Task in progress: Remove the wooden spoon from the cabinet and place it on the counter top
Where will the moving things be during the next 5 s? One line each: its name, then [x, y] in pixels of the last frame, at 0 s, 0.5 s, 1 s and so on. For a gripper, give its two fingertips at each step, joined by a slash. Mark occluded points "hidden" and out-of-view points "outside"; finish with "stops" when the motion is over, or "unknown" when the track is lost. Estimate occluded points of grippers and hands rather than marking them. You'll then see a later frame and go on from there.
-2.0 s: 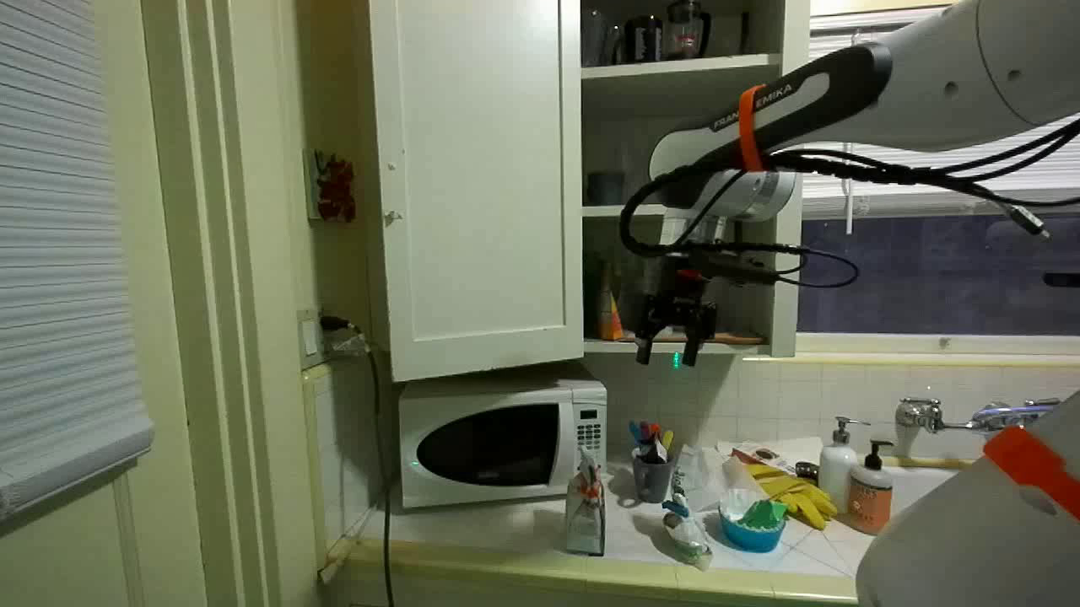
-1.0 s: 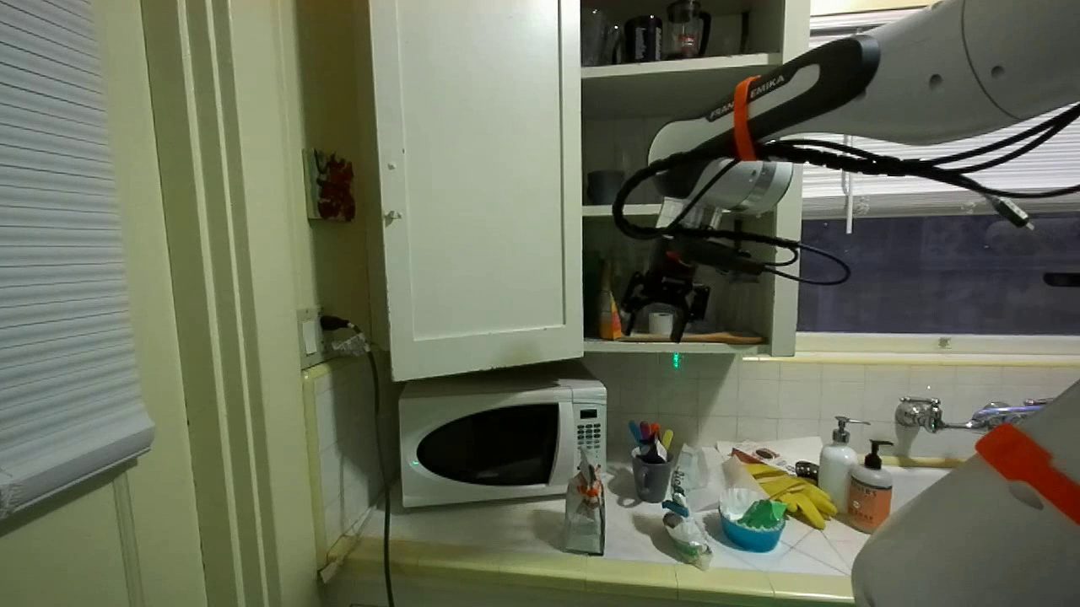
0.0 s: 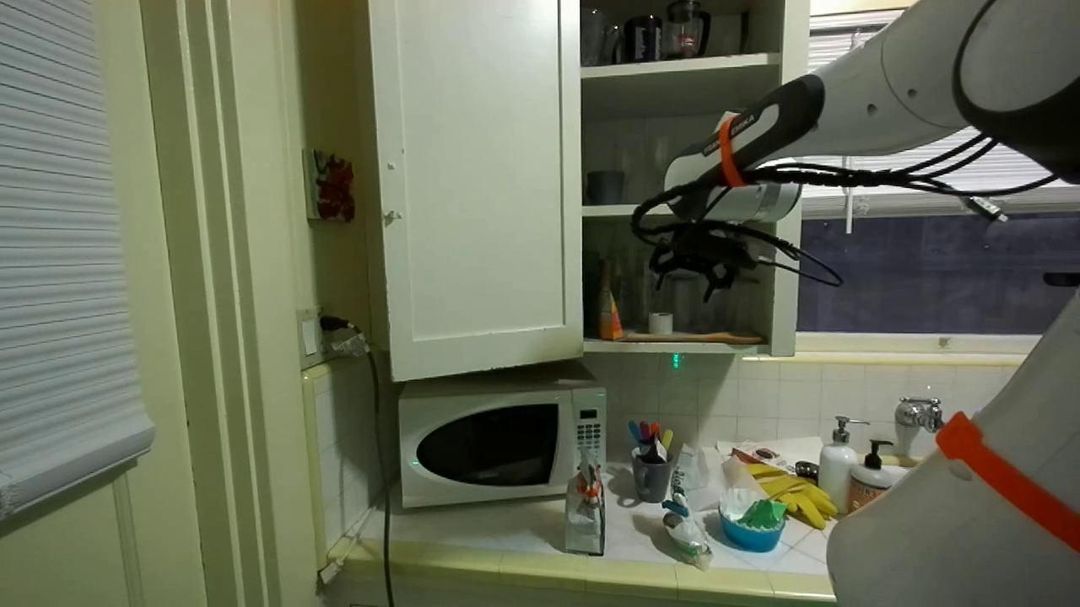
gripper: [705, 301]/[661, 290] [729, 324]/[686, 313] [741, 332]/[702, 318] [734, 347]/[706, 326] [728, 362]/[703, 342] [711, 354]/[692, 332] [710, 348]/[693, 326] [702, 349]/[690, 326] [690, 355]/[680, 331] [689, 351]/[682, 327] [696, 354]/[690, 331]

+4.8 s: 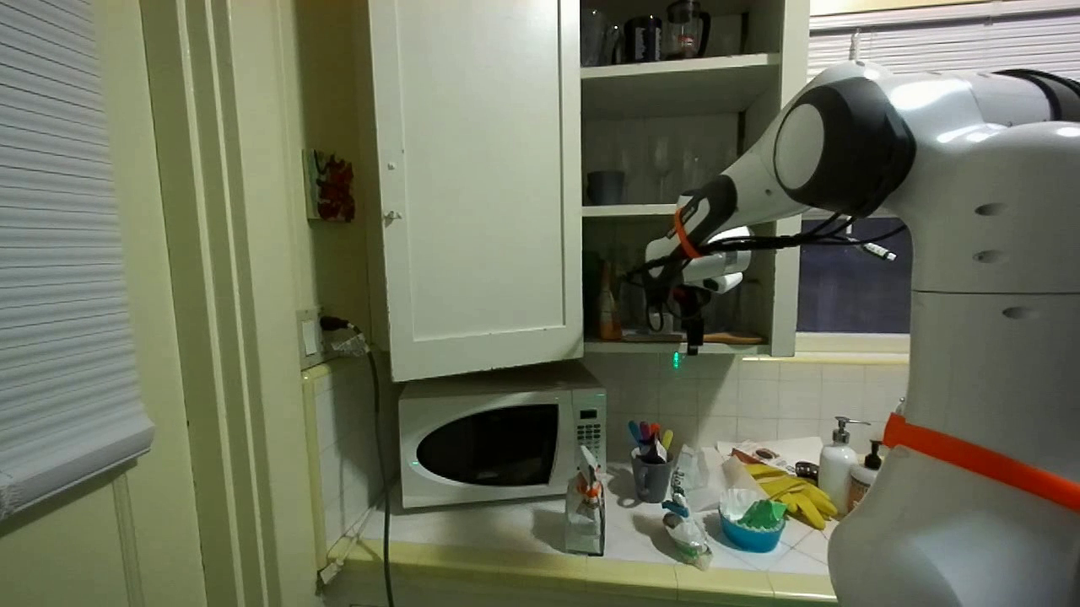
wooden spoon: [695, 337] [695, 338] [695, 338] [696, 340] [699, 343] [708, 340] [714, 334] [709, 333] [705, 332] [701, 341] [700, 388]
gripper: [694, 355]/[687, 331] [698, 354]/[693, 335] [700, 353]/[696, 338] [707, 350]/[704, 341] [701, 349]/[699, 343] [710, 349]/[706, 343] [731, 334]/[723, 329] [724, 340]/[714, 336] [713, 338]/[704, 333] [707, 345]/[698, 340] [715, 392]/[704, 388]

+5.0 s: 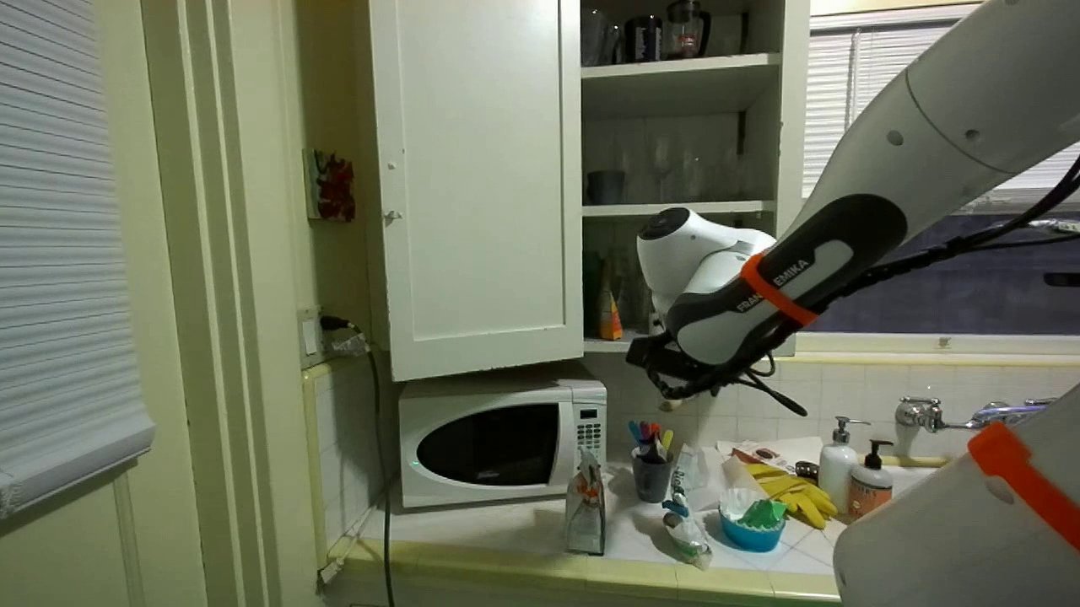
wooden spoon: [700, 388] [708, 423] [712, 435] [714, 444] [715, 451] [714, 461] [711, 474] [708, 487] [707, 517] [713, 542] [715, 545]
gripper: [715, 392]/[704, 388] [711, 423]/[699, 420] [702, 441]/[690, 440] [707, 443]/[696, 442] [723, 452]/[712, 453] [725, 471]/[715, 472] [734, 489]/[723, 490] [720, 500]/[710, 501] [715, 511]/[704, 513] [724, 508]/[694, 512] [738, 476]/[693, 482]

